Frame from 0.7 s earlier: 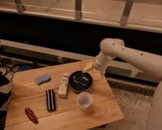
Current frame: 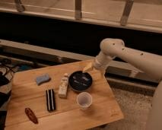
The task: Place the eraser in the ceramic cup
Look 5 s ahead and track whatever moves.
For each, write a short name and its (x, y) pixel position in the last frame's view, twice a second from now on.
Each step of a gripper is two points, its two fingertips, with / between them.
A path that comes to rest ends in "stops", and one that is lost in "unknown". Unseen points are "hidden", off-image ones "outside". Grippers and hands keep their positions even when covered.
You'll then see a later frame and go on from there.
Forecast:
robot's right gripper: (84, 73)/(100, 77) (84, 73)/(100, 77) (84, 73)/(100, 77) (84, 73)/(100, 77) (82, 73)/(98, 76) (80, 72)/(97, 74) (79, 72)/(96, 73) (78, 72)/(95, 72) (69, 74)/(85, 72) (58, 78)/(75, 75) (59, 79)/(76, 75)

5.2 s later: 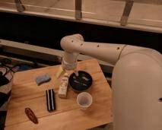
robot's right gripper: (58, 79)/(75, 76) (50, 80)/(66, 75) (39, 85)/(56, 78) (42, 84)/(58, 77) (40, 86)/(56, 79) (35, 89)/(52, 81) (34, 93)/(50, 85) (36, 94)/(52, 87) (38, 94)/(54, 87) (39, 95)/(55, 89) (39, 97)/(55, 92)

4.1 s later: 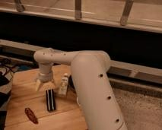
robot's right gripper: (37, 94)/(54, 87) (39, 95)/(54, 89) (39, 97)/(54, 92) (39, 98)/(54, 92) (39, 98)/(54, 92) (39, 98)/(54, 92) stops

